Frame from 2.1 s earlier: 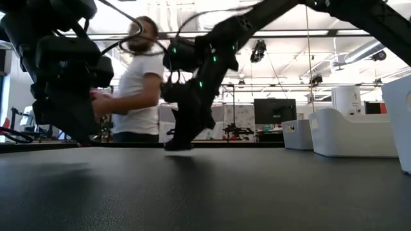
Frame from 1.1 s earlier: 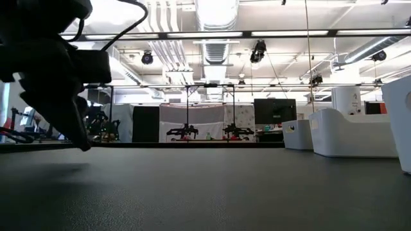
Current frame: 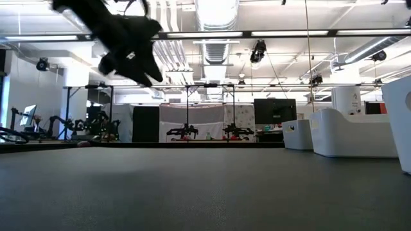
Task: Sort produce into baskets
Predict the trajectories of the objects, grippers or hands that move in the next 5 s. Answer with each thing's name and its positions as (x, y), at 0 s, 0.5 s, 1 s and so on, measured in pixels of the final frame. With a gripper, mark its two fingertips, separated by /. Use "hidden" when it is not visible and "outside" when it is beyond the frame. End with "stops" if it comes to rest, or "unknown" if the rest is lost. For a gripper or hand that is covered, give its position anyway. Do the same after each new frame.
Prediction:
purple sweet potato: (85, 144) (85, 144) (85, 144) (85, 144) (85, 144) (85, 144) (85, 144) (85, 144) (91, 146) (94, 146) (94, 146)
left gripper: (150, 86)/(161, 81) (107, 114)/(121, 113) (89, 132)/(104, 131) (89, 142)/(103, 139) (86, 142)/(100, 139) (85, 142)/(98, 139) (85, 141)/(98, 138) (81, 144)/(91, 141) (96, 146)/(91, 143) (105, 143)/(94, 141) (100, 140)/(97, 138)
right gripper: outside outside outside outside outside (287, 15)/(289, 14) (287, 18)/(288, 17) (291, 21)/(293, 20) (289, 23)/(291, 22) (284, 30)/(286, 29) (278, 41)/(280, 40)

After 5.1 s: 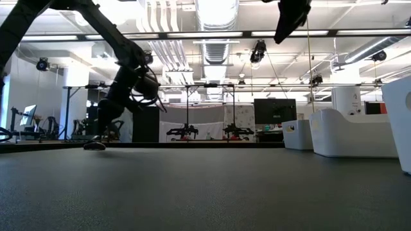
purple sweet potato: (94, 146) (98, 147) (126, 143) (180, 133) (184, 148) (185, 151) (185, 151) (184, 151) (198, 133) (305, 53) hidden
left gripper: (100, 139)/(97, 137) (97, 151)/(94, 148) (126, 146)/(124, 144) (183, 136)/(179, 134) (182, 150)/(179, 147) (161, 142)/(161, 137) (132, 115)/(137, 108) (111, 124)/(123, 113) (96, 140)/(113, 131) (96, 119)/(102, 114) (127, 56)/(130, 74)
right gripper: (277, 44)/(279, 42) (265, 42)/(263, 38) (264, 48)/(259, 42) (253, 66)/(247, 57) (244, 69)/(239, 58) (220, 61)/(216, 47) (189, 81)/(184, 71) (182, 129)/(178, 123) (199, 138)/(196, 134) (303, 58)/(301, 54) (397, 18)/(393, 13)

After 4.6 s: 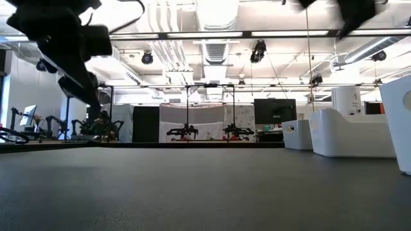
left gripper: (98, 110)/(100, 107) (135, 42)/(137, 66) (89, 4)/(111, 33) (60, 1)/(91, 24) (44, 3)/(73, 21) (41, 9)/(63, 24) (49, 20)/(74, 31) (56, 30)/(75, 42) (59, 33)/(76, 44) stops
right gripper: (345, 32)/(343, 28) (410, 15)/(406, 10) (393, 53)/(390, 49) (280, 20)/(282, 17) (216, 4)/(221, 2) (204, 0)/(210, 0) (262, 7)/(267, 5) (308, 24)/(310, 19) (321, 81)/(322, 78) (326, 105)/(328, 103) (327, 107)/(329, 106)

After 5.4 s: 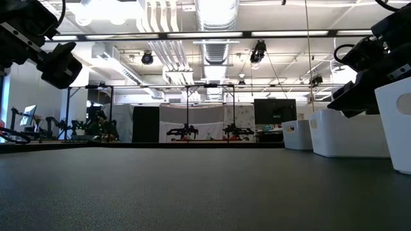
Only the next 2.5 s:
right gripper: (327, 107)/(329, 105) (328, 100)/(330, 98) (327, 63)/(328, 60) (335, 49)/(337, 46) (343, 36)/(345, 32) (348, 28)/(351, 24)

